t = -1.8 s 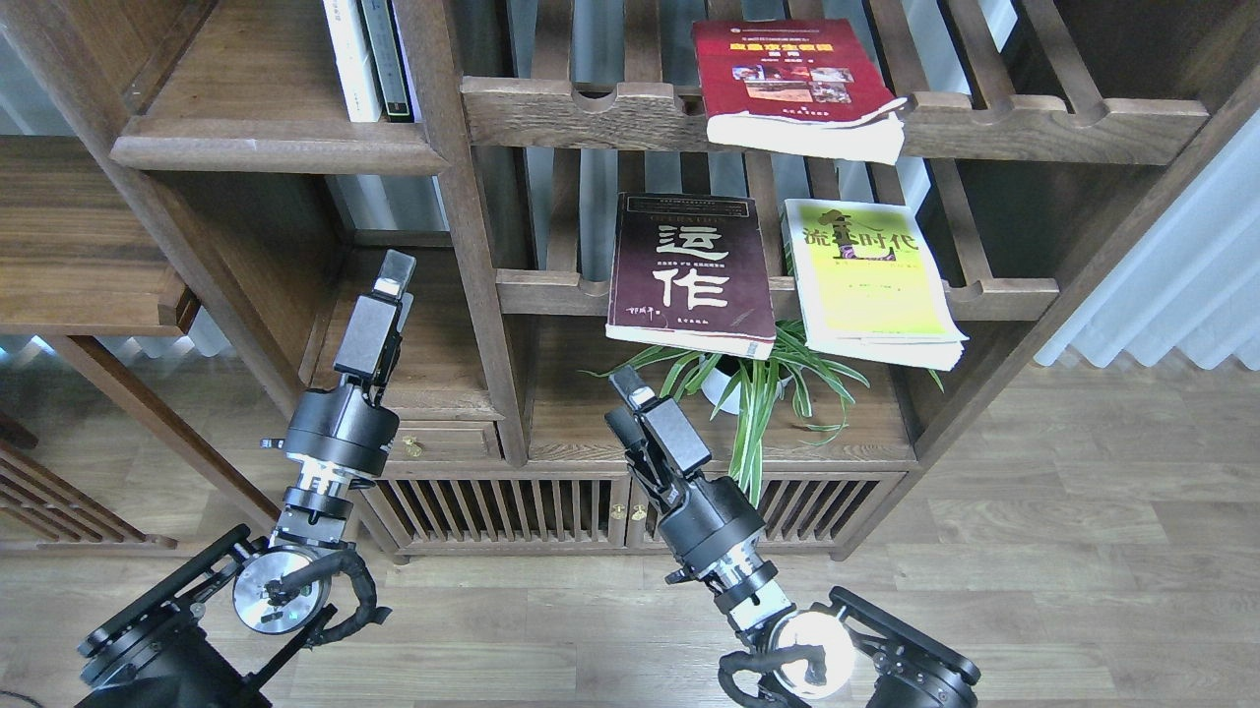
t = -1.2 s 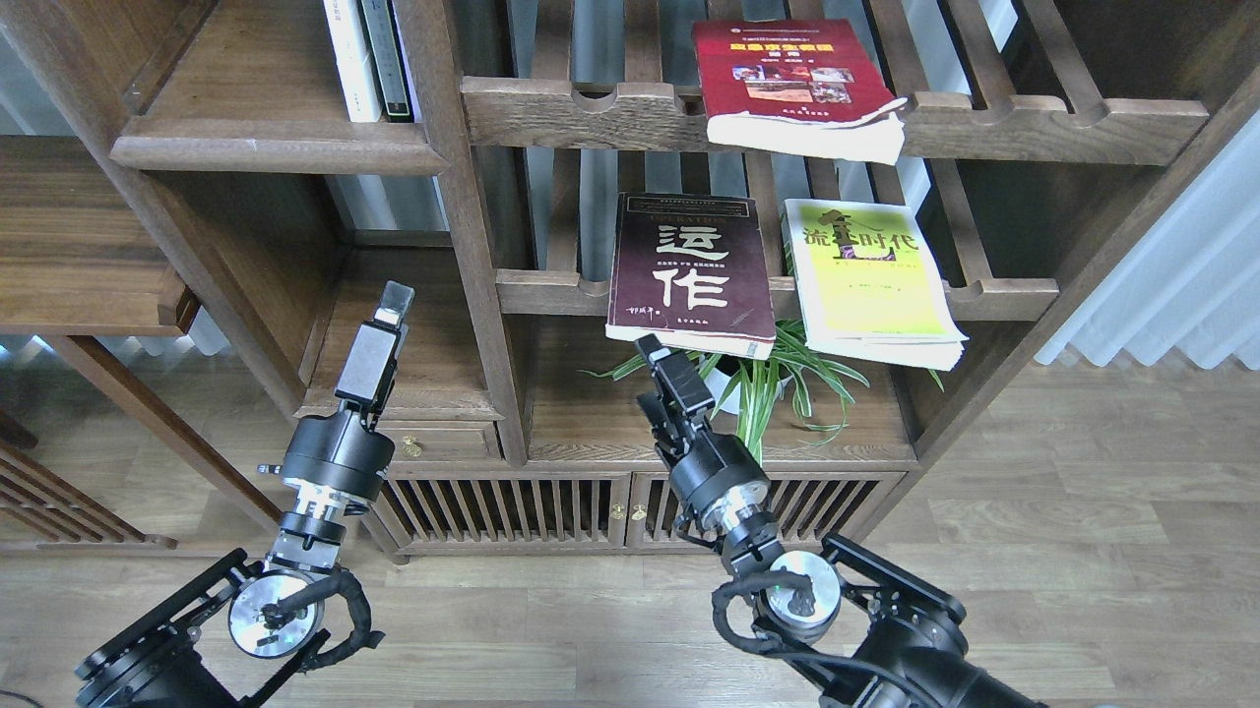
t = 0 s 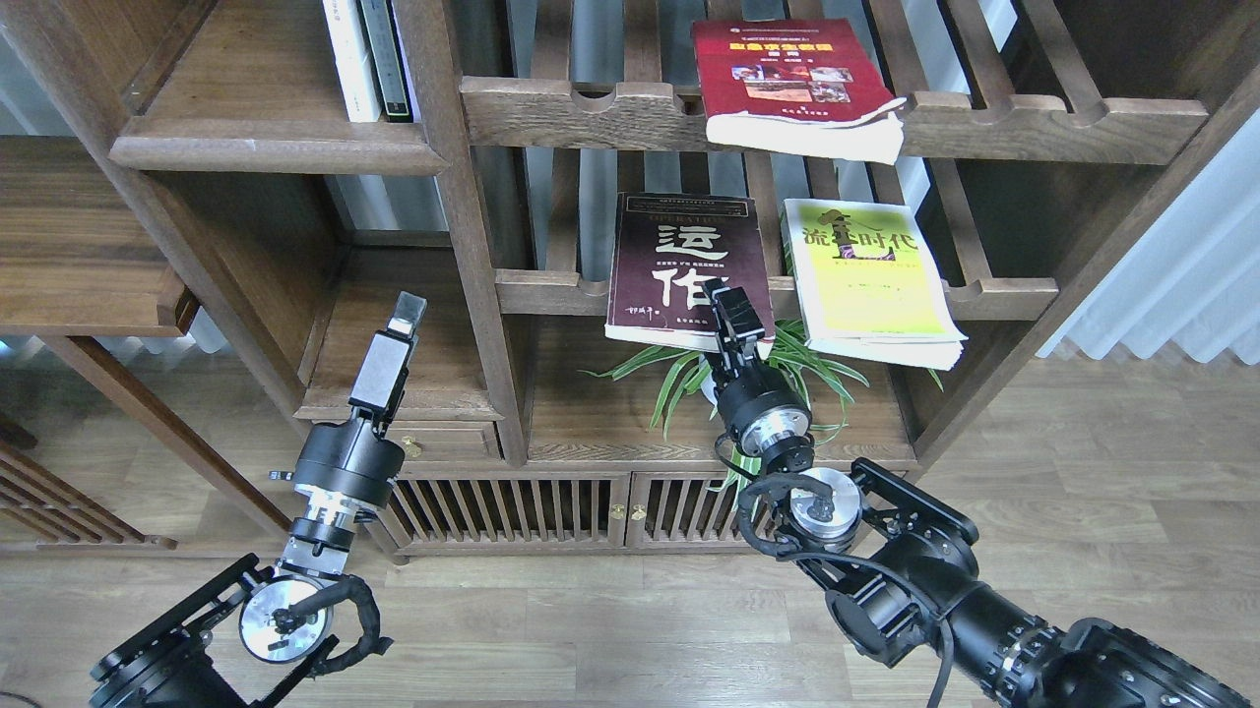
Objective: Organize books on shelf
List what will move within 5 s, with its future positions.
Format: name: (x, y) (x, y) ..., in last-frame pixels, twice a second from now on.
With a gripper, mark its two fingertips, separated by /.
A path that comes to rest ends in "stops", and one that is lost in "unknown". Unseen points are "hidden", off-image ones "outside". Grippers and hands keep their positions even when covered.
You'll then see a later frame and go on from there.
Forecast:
maroon book with white characters: (689, 271) (689, 271) (689, 271) (690, 270) (692, 265) (692, 260) (685, 266) (678, 272) (701, 318) (712, 369) (693, 403)
robot's left gripper: (374, 298)/(467, 335) (375, 306)/(467, 342) (377, 310)/(468, 347) (381, 318)/(471, 354) (383, 323)/(473, 359) (370, 353)/(458, 385) (356, 360)/(443, 387) (351, 360)/(439, 386) (352, 362)/(440, 388) (354, 357)/(442, 384) (348, 377)/(427, 408)
robot's right gripper: (749, 310)/(677, 331) (753, 314)/(689, 333) (741, 310)/(694, 324) (745, 300)/(710, 309) (732, 300)/(723, 303) (731, 292)/(727, 293) (692, 285)/(688, 286) (725, 306)/(722, 307) (779, 318)/(777, 319) (779, 388)/(778, 389) (742, 445)/(740, 446)

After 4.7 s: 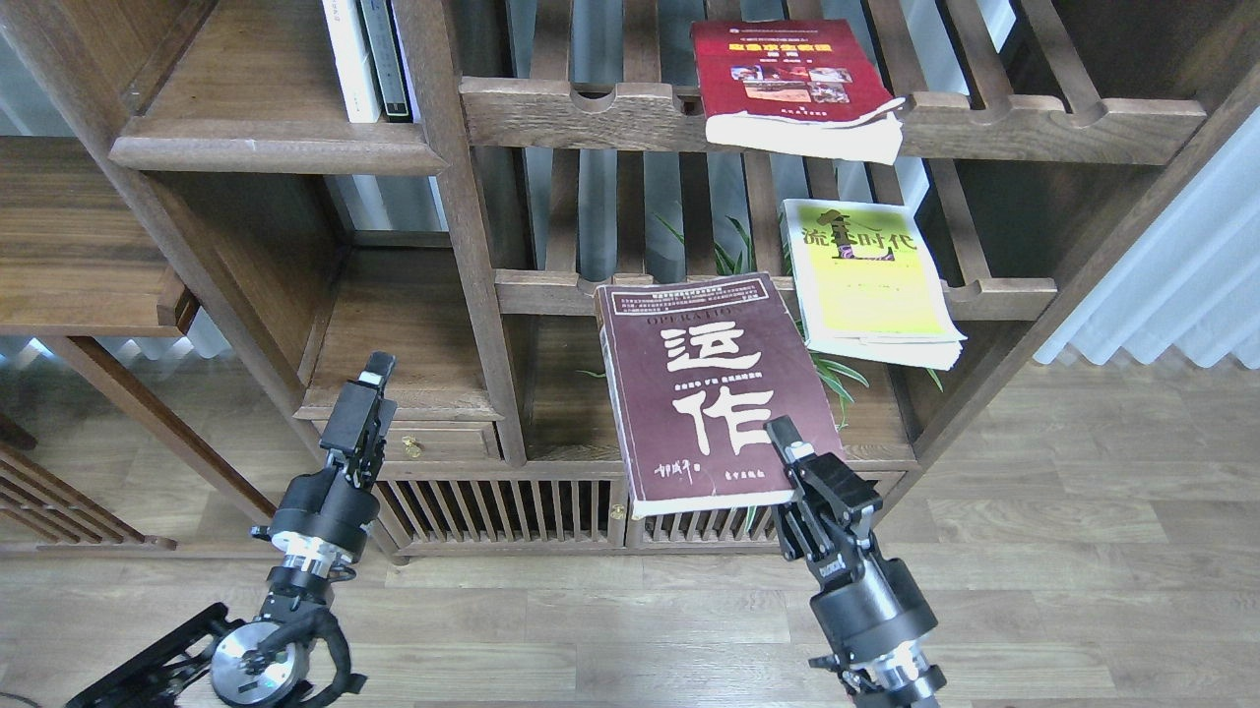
maroon book with white characters: (717, 389) (678, 413) (633, 433) (604, 443) (603, 444) (589, 441) (586, 444) (587, 447) (577, 439) (558, 446) (559, 436)
robot's left gripper: (349, 359)/(437, 385) (327, 369)/(407, 399) (380, 420)/(441, 471) (363, 391)/(427, 444) (346, 388)/(409, 438) (420, 385)/(472, 440) (491, 373)/(537, 425) (491, 369)/(538, 420) (508, 394)/(550, 443) (515, 399)/(549, 438) (534, 412)/(545, 425)
robot's right gripper: (771, 409)/(769, 410) (727, 452)/(724, 453) (691, 464)/(688, 465) (658, 470)/(656, 471) (657, 472)/(655, 473) (644, 471)/(642, 472) (643, 473)/(641, 475) (647, 474)/(644, 475) (628, 469)/(626, 470) (607, 476)/(605, 477) (602, 472)/(600, 473)

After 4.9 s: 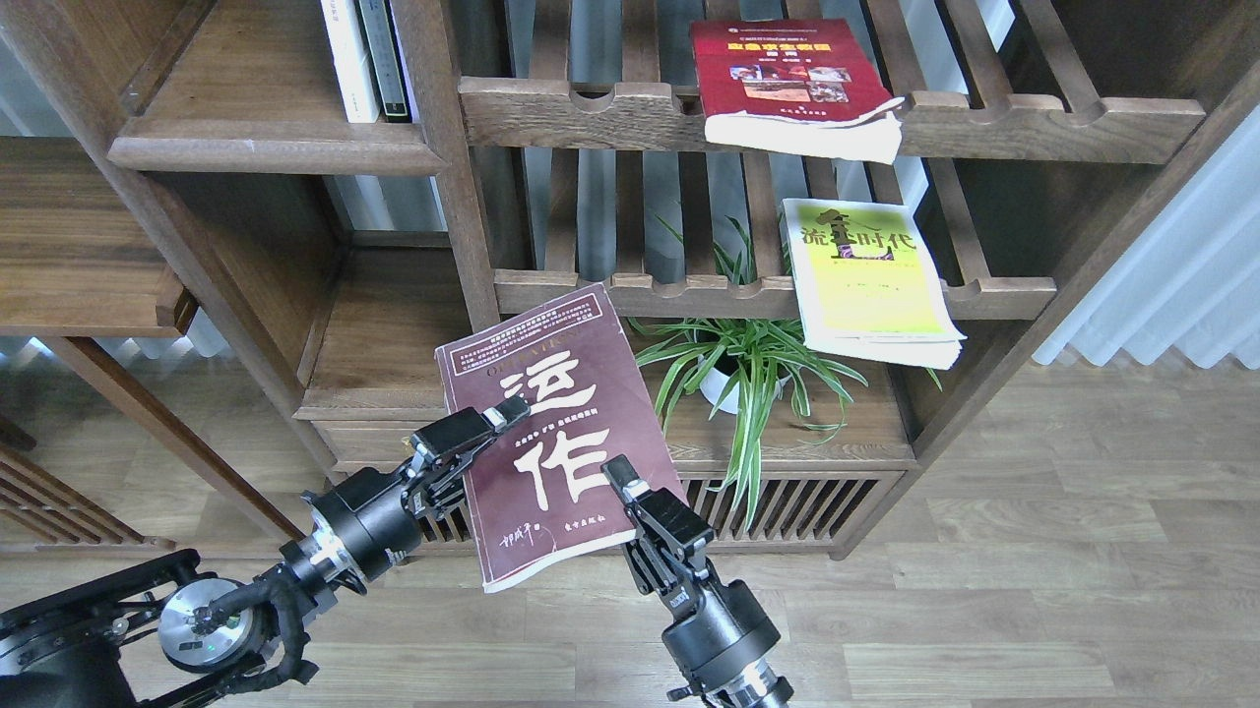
maroon book with white characters: (559, 437) (559, 431) (563, 442) (541, 440) (496, 423) (463, 365) (412, 279) (316, 149) (225, 34) (206, 7) (166, 0)
white book: (349, 47) (349, 47) (349, 47) (349, 47) (349, 47) (349, 47) (349, 47) hidden hidden (330, 39) (315, 31)
robot's left gripper: (529, 409)/(548, 431) (546, 416)/(551, 423) (550, 435)/(555, 441) (530, 426)/(534, 431) (489, 412)/(492, 416) (457, 353)/(460, 357) (390, 257)/(394, 261) (290, 129)/(295, 133) outside outside outside
robot's right gripper: (603, 472)/(600, 473) (603, 466)/(600, 468) (620, 459)/(588, 477) (646, 460)/(580, 496) (691, 431)/(619, 461) (704, 433)/(633, 462) stops

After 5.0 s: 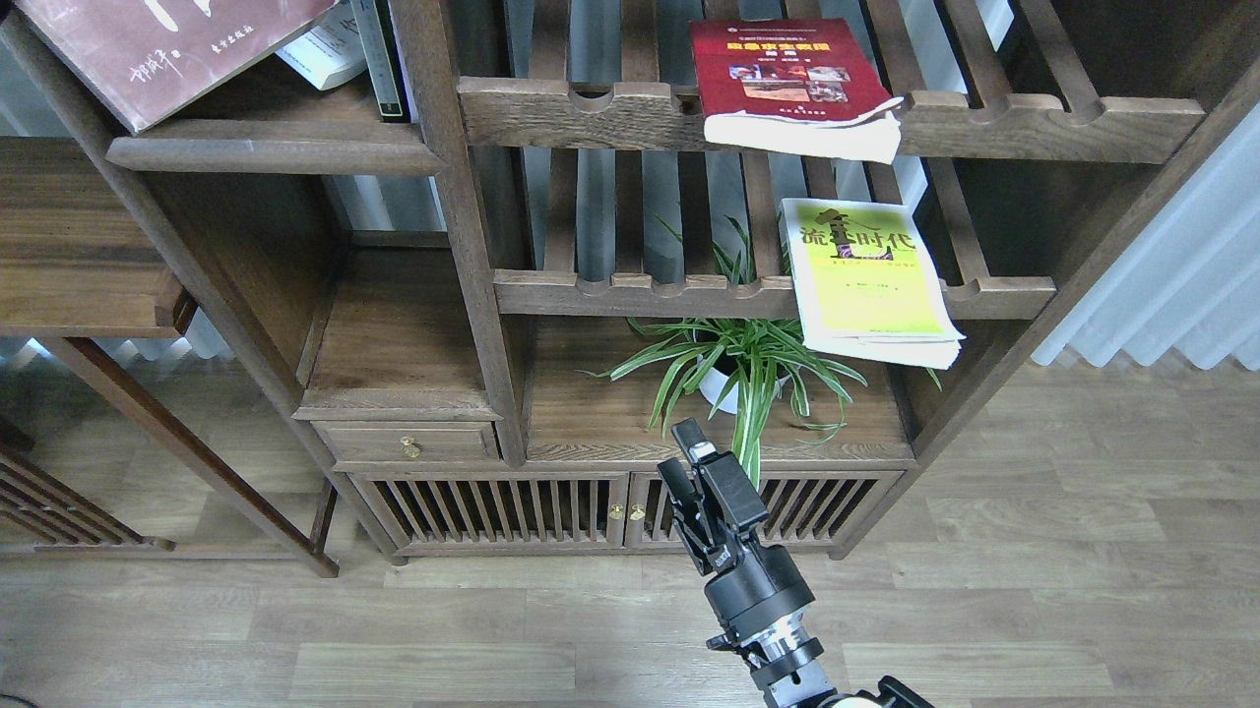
maroon book with white characters: (165, 0) (178, 0) (177, 0) (212, 0) (246, 0) (248, 0) (270, 0) (272, 0) (303, 9) (323, 4) (328, 11)
white book: (315, 31) (312, 30) (307, 28) (313, 28) (321, 30) (319, 30) (323, 30) (323, 30) (301, 31) (288, 31) (282, 28)
robot's right gripper: (706, 430)/(634, 462) (705, 434)/(633, 466) (704, 435)/(632, 467) (698, 425)/(625, 458) (670, 421)/(598, 459) (646, 439)/(573, 481) (641, 444)/(569, 487) stops

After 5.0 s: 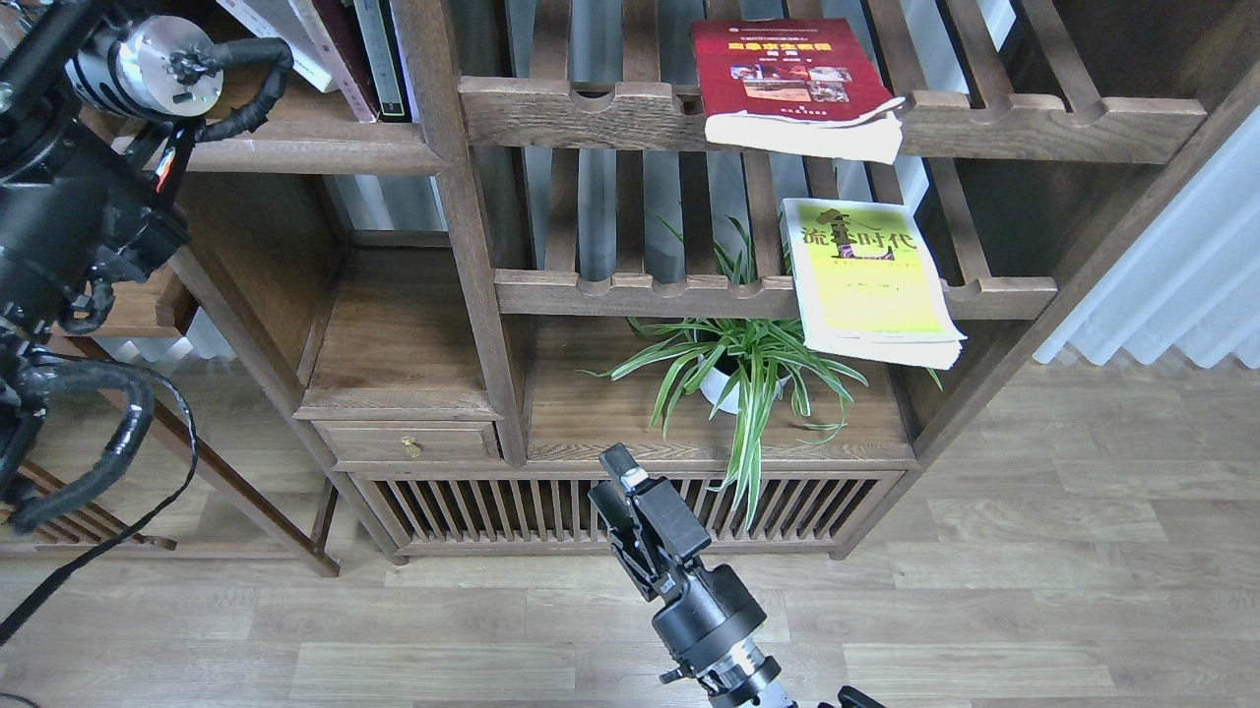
maroon book with white characters: (329, 12) (226, 31) stops
robot's left gripper: outside outside outside outside (251, 65)/(386, 102) (356, 222)/(465, 256) (395, 281)/(494, 318) (395, 286)/(494, 323) (426, 302)/(523, 343) (440, 303)/(535, 346) (442, 309)/(537, 352)
robot's right gripper: (636, 448)/(564, 491) (641, 444)/(569, 487) (664, 385)/(587, 421) (720, 356)/(643, 379) (748, 380)/(676, 397) (821, 371)/(752, 376) (897, 327)/(825, 319) (892, 357)/(821, 351) (891, 339)/(820, 334) (897, 330)/(829, 321) (886, 318)/(832, 310)

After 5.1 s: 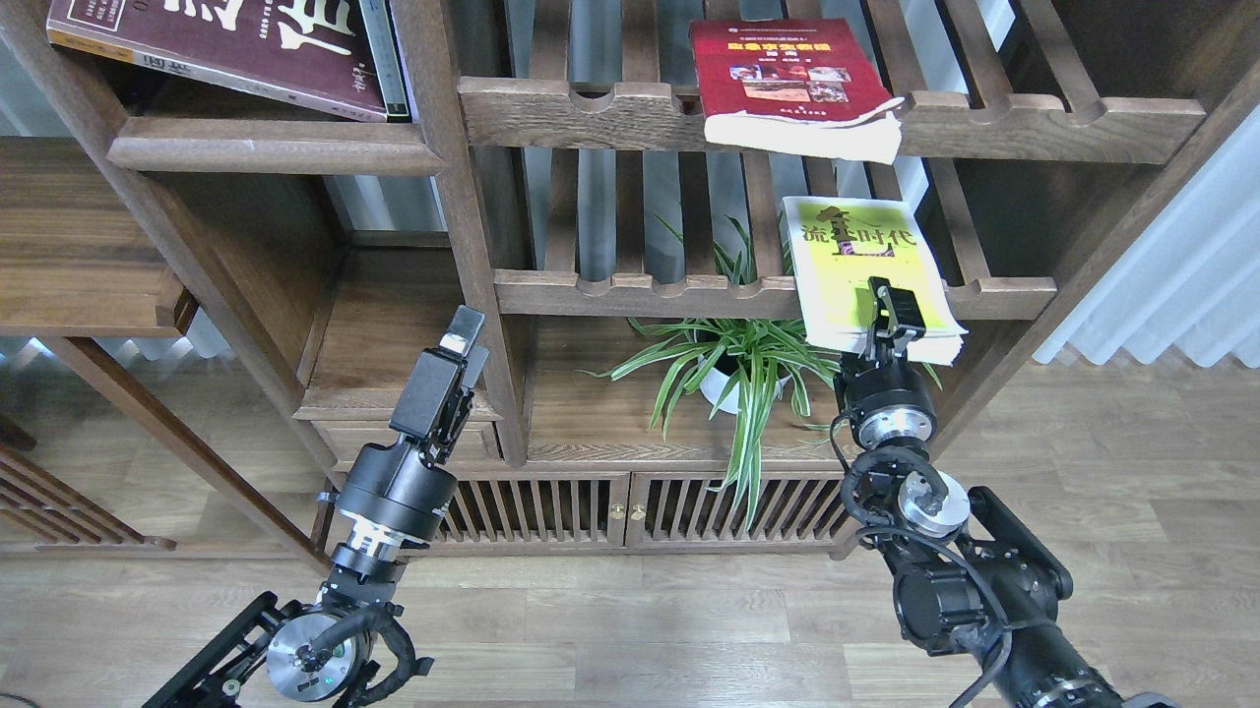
yellow-green book: (870, 275) (874, 271) (890, 254) (916, 276) (850, 322) (773, 363) (705, 401) (648, 424) (596, 444) stops
robot's left gripper: (442, 310)/(537, 353) (446, 307)/(540, 351) (451, 311)/(544, 356) (434, 321)/(524, 362) (434, 319)/(525, 354) (488, 372)/(562, 425) (480, 389)/(552, 442) (505, 411)/(575, 467) (526, 411)/(597, 466) (530, 412)/(598, 467) (545, 412)/(603, 460)
robot's right gripper: (884, 317)/(834, 310) (873, 297)/(863, 295) (883, 275)/(879, 275) (916, 307)/(913, 306) (845, 368)/(843, 368) (782, 404)/(780, 404) (715, 430)/(711, 431) (652, 453)/(649, 454) (611, 472)/(608, 473) stops

